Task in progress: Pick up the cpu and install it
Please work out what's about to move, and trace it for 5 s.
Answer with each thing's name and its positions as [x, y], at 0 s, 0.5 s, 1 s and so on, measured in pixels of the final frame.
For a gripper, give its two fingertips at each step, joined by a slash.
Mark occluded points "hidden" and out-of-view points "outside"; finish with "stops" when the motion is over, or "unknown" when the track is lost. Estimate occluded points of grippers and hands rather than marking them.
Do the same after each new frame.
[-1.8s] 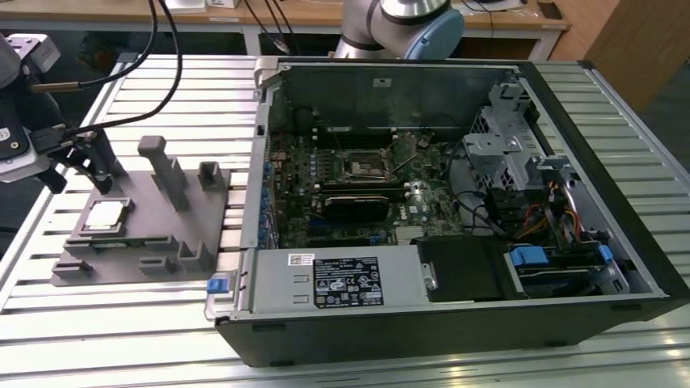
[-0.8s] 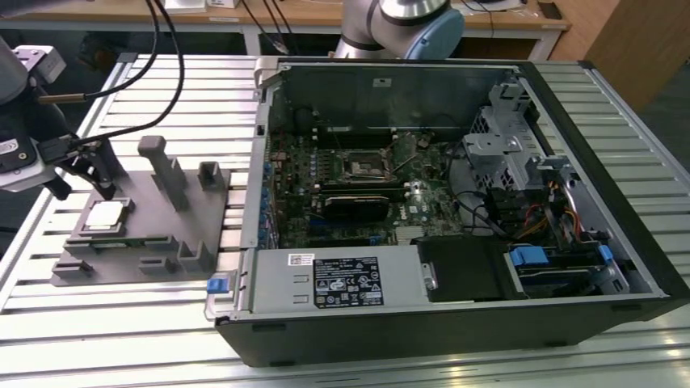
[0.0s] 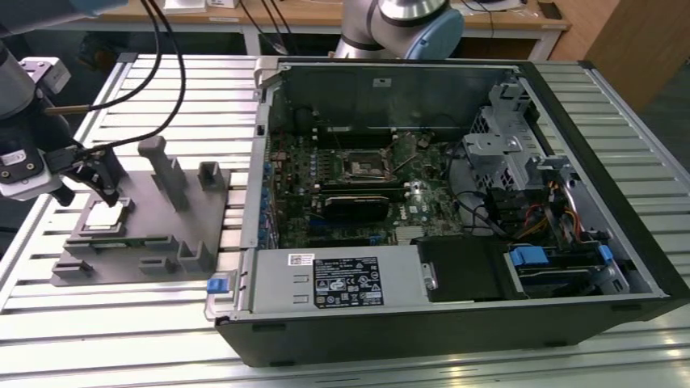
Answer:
gripper: [119, 207]/[80, 207] [122, 210]/[79, 210] [124, 213]/[82, 213] [127, 215]/[84, 215] [129, 216]/[87, 217] [130, 217]/[87, 218] [131, 217]/[89, 219] [131, 219]/[91, 220] [130, 220]/[94, 220] stops

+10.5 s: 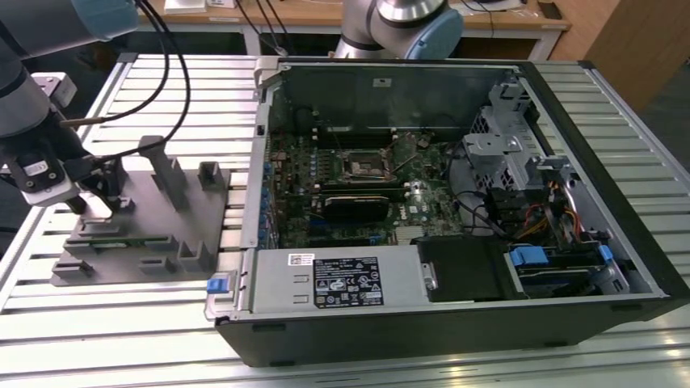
silver square CPU: [98, 206] [97, 205] [96, 205] [95, 204] [95, 203] [94, 202] [93, 202] [91, 200] [90, 198] stops
gripper: [122, 213]/[92, 215] [121, 213]/[91, 214] [121, 212]/[91, 214] [120, 211]/[90, 213] [119, 210]/[89, 212] [118, 209]/[88, 211] [117, 208]/[87, 210] [116, 207]/[86, 208] [115, 205]/[84, 207] stops

